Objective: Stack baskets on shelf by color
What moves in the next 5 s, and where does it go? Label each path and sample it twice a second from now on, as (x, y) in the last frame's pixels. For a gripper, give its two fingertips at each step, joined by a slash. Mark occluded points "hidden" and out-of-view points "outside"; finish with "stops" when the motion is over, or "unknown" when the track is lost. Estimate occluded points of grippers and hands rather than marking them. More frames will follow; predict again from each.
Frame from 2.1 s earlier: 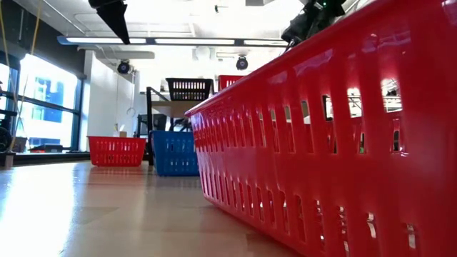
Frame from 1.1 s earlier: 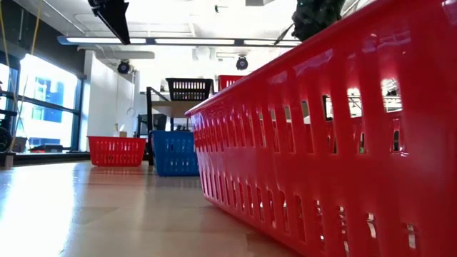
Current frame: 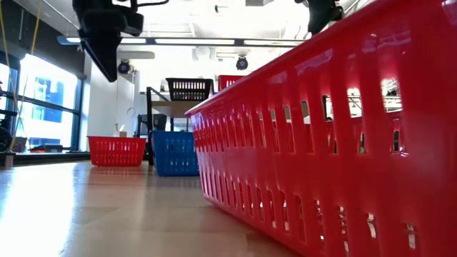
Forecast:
red plastic basket: (117, 151) (117, 151) (117, 151) (117, 151) (117, 151) (117, 151) (111, 150) (105, 132) (114, 101) (131, 77) (148, 53)
robot's left gripper: (112, 82)/(114, 80) (104, 93)/(104, 91) (100, 111)/(97, 109) (113, 120)/(111, 120) (118, 129)/(117, 131) (112, 145)/(111, 148) (106, 146)/(106, 147) (88, 130)/(87, 130) (109, 71)/(109, 71) (111, 33)/(111, 33) (122, 40)/(122, 40)
robot's right gripper: (310, 33)/(313, 37) (310, 30)/(313, 34) (309, 29)/(313, 33) (306, 28)/(310, 32) (306, 28)/(310, 32) (306, 28)/(310, 32) (306, 28)/(310, 32) (295, 20)/(299, 25) outside outside (231, 7)/(243, 20)

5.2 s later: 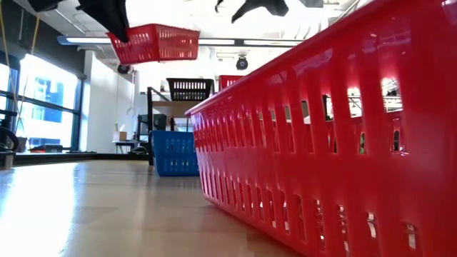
red plastic basket: (154, 44) (162, 38) (168, 31) (172, 29) (171, 34) (167, 36) (167, 38) (176, 48) (191, 44) (214, 37) (229, 40)
robot's left gripper: (127, 42)/(127, 42) (137, 36)/(137, 36) (142, 32)/(142, 32) (148, 29)/(148, 29) (151, 27)/(151, 27) (149, 32)/(149, 33) (147, 37)/(140, 42) (152, 33)/(142, 41) (151, 24)/(143, 32) (156, 4)/(152, 10) (149, 26)/(147, 28)
robot's right gripper: (217, 7)/(229, 21) (194, 6)/(206, 21) (193, 14)/(205, 27) (197, 20)/(203, 27) (197, 26)/(199, 27) (194, 36)/(194, 36) (197, 41)/(197, 41) (203, 47)/(203, 47) (215, 40)/(215, 40) (240, 36)/(240, 36) (250, 40)/(250, 40)

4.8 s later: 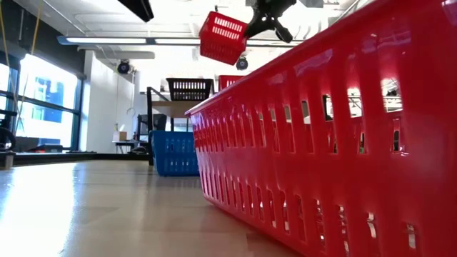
red plastic basket: (224, 38) (237, 44) (244, 39) (246, 42) (243, 50) (244, 58) (244, 67) (242, 77) (242, 82) stops
robot's left gripper: (151, 19)/(148, 22) (147, 36)/(146, 37) (143, 44)/(145, 44) stops
robot's right gripper: (245, 38)/(245, 38) (256, 44)/(256, 44) (265, 36)/(265, 36) (266, 44)/(266, 44) (264, 45)/(264, 45) (263, 60)/(263, 60) (261, 65)/(261, 65) (259, 64)/(261, 66) (260, 57)/(264, 63) (259, 49)/(261, 55) (252, 58)/(253, 63)

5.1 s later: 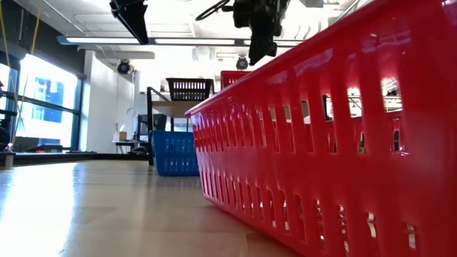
robot's left gripper: (143, 45)/(146, 44) (143, 45)/(146, 44) (143, 45)/(146, 44) (143, 45)/(146, 44) (139, 57)/(141, 55) (134, 56)/(134, 52) (134, 55)/(132, 49) (134, 50)/(132, 42) (131, 47)/(130, 38) stops
robot's right gripper: (251, 59)/(252, 64) (250, 67)/(251, 72) (248, 75)/(249, 78) (250, 57)/(251, 62) (260, 36)/(263, 41) (285, 48)/(288, 52) (340, 48)/(342, 54) (406, 45)/(404, 53) outside outside outside

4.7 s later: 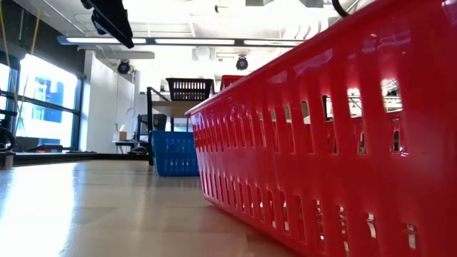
black plastic basket: hidden hidden hidden (390, 113) (306, 66) (250, 42) (230, 57) (226, 72) (223, 74) (219, 74) (223, 74)
robot's left gripper: (132, 47)/(131, 38) (132, 47)/(131, 38) (149, 37)/(151, 25) (161, 29)/(166, 16) (162, 28)/(167, 15) (162, 32)/(171, 18) (162, 38)/(173, 24) (168, 63)/(181, 52) (178, 62)/(191, 50) (178, 76)/(193, 65) (188, 74)/(193, 70)
robot's right gripper: outside outside outside (393, 60)/(393, 60) (306, 43)/(306, 43) (250, 22)/(250, 22) (241, 53)/(241, 53) (239, 66)/(239, 66) (240, 70)/(240, 70) (236, 69)/(236, 69) (234, 68)/(234, 68)

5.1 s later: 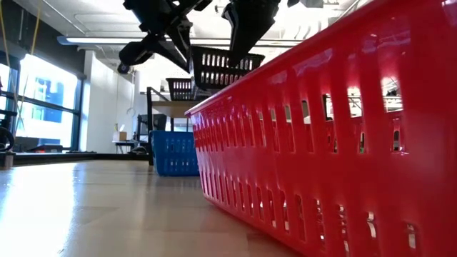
black plastic basket: (224, 74) (223, 74) (213, 76) (192, 81) (190, 48) (181, 33) (184, 43) (186, 52) (187, 60) (189, 69) (191, 80)
robot's left gripper: (192, 71)/(194, 69) (193, 70)/(194, 70) (192, 70)/(192, 70) (184, 65)/(184, 65) (176, 31)/(176, 31) (165, 22)/(165, 22) (164, 31)/(164, 31) (171, 47)/(171, 47) (176, 50)/(176, 50) (174, 64)/(174, 64) (176, 72)/(176, 72)
robot's right gripper: (233, 68)/(233, 68) (230, 67)/(230, 67) (238, 64)/(236, 66) (258, 28)/(258, 34) (274, 24)/(273, 30) (264, 41)/(266, 44) (267, 51)/(272, 52) (281, 46)/(285, 47) (286, 48)/(289, 49) stops

